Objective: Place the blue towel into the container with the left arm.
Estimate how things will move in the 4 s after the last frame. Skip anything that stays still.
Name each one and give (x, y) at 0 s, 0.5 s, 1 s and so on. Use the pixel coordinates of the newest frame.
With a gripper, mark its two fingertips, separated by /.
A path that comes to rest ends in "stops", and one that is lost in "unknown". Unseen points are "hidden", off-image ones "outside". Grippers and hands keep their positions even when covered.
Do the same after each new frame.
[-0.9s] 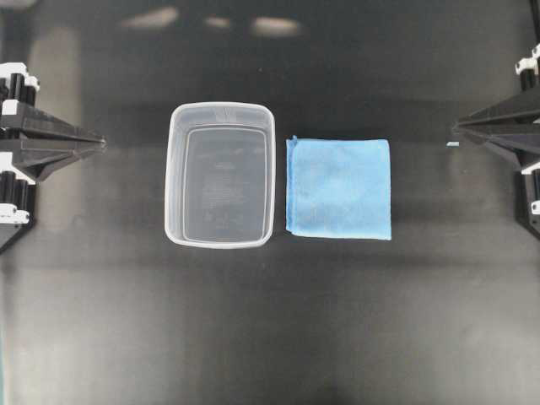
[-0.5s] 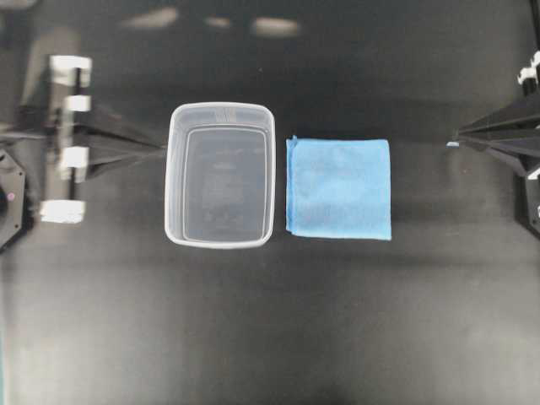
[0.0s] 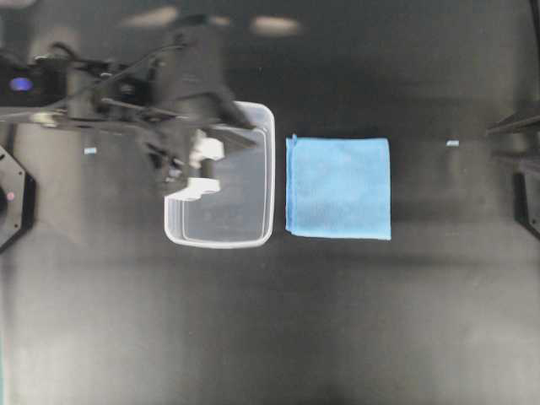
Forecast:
blue towel: (339, 189) (339, 189) (340, 189) (339, 187) (329, 172) (318, 158) (285, 166) (252, 173) (220, 181)
left gripper: (255, 127)/(256, 144) (304, 110)/(310, 166) (315, 145)/(317, 179) (307, 170)/(307, 179) (291, 157)/(291, 164) (275, 143)/(275, 150) (246, 142)/(248, 157) (218, 141)/(220, 164) (191, 139)/(194, 171)
right gripper: (487, 131)/(492, 156) (490, 116)/(498, 170) (491, 115)/(498, 169) (493, 111)/(500, 166) stops

